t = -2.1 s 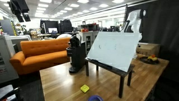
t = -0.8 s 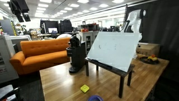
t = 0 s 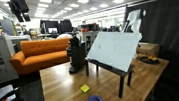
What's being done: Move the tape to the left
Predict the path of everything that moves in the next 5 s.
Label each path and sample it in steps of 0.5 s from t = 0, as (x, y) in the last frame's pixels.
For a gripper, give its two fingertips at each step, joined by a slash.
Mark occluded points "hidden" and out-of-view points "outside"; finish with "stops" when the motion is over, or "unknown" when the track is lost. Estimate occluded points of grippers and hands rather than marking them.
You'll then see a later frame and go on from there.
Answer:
gripper: (30, 21)/(23, 22) (32, 23)/(25, 23) (48, 31)/(40, 31) (66, 46)/(57, 43) (80, 62)/(71, 57) (93, 70)/(84, 65) (94, 76)/(85, 70) (94, 76)/(86, 70) (91, 91)/(83, 83) (93, 100)/(85, 92) outside/(84, 97)

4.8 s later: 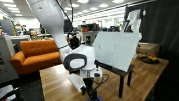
blue tape roll: (95, 100) (95, 100) (95, 100) (95, 100) (95, 100) (95, 100) (95, 100) (94, 99) (86, 100) (78, 95) (72, 89)
gripper: outside/(84, 95) outside/(85, 96) outside/(85, 95) outside/(86, 96) (97, 100)/(88, 94) outside/(86, 95) (93, 99)/(88, 96) (91, 97)/(89, 96) (84, 100)/(82, 99) (75, 93)/(74, 92) (70, 87)/(69, 86)

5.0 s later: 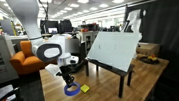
blue tape roll: (72, 89) (69, 85) (65, 82) (62, 83) (61, 83) (61, 83) (61, 79) (60, 78) (58, 78) (56, 76) (57, 75)
gripper: (70, 87)/(69, 86) (66, 84)/(65, 83) (63, 81)/(61, 81) (59, 82)/(57, 82) (58, 83)/(56, 83) (58, 83)/(56, 83) (58, 80)/(57, 79) (57, 78)/(56, 77) (56, 77)/(54, 77) (54, 75)/(52, 75) (55, 74)/(54, 74)

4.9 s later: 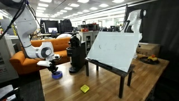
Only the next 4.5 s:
gripper: (55, 74)/(54, 74) (55, 74)/(53, 74) (56, 75)/(50, 74) (57, 73)/(50, 72) (57, 70)/(50, 70) (59, 67)/(52, 67) (59, 69)/(53, 67) (57, 71)/(53, 68) (60, 69)/(57, 65) unknown

